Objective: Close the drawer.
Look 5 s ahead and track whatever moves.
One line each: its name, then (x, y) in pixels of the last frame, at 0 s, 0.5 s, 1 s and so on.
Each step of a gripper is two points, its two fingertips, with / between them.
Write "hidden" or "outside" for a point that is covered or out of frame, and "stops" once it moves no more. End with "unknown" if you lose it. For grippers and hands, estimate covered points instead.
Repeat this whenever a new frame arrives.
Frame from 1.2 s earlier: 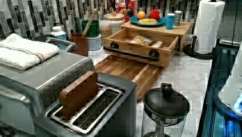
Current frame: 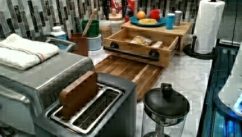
wooden drawer with black handle: (141, 46) (141, 46) (141, 46) (141, 46) (141, 46) (142, 45) (146, 42) (150, 38) (154, 36) stops
black robot gripper: (107, 20)/(124, 18) (107, 36)/(118, 35) (108, 53)/(112, 52) (112, 59)/(114, 59) (119, 58)/(121, 58) (126, 57)/(127, 57) (131, 53)/(132, 52) (137, 47)/(138, 47) (140, 44)/(142, 44) stops

